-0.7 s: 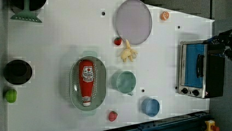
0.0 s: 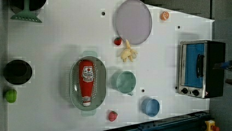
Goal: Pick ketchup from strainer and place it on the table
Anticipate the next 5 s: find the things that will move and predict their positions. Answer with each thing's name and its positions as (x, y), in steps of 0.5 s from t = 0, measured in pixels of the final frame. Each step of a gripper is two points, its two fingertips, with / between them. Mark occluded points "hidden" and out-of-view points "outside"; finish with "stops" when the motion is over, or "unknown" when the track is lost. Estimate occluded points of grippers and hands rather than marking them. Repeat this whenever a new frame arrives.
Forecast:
red ketchup bottle: (86, 81) (86, 81) (86, 81) (86, 81) (86, 81) (86, 81) (86, 80) (91, 81) (107, 75) (137, 63) (171, 51)
black robot gripper: (214, 68)/(214, 65) (175, 75)/(175, 73) (136, 82)/(136, 80) (97, 89)/(97, 87) (91, 89)/(90, 87) (85, 89)/(84, 87) (82, 85)/(81, 82) (87, 83)/(85, 81) (102, 79)/(101, 77) (133, 66)/(131, 64) (167, 52)/(166, 50)

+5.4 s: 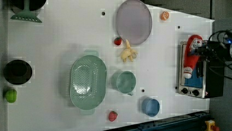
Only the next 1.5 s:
red ketchup bottle: (192, 55) (179, 60) (165, 64) (152, 69)
black robot gripper: (190, 54)/(189, 52) (178, 58)/(177, 56) (166, 62)/(166, 61) (155, 67)/(154, 65)

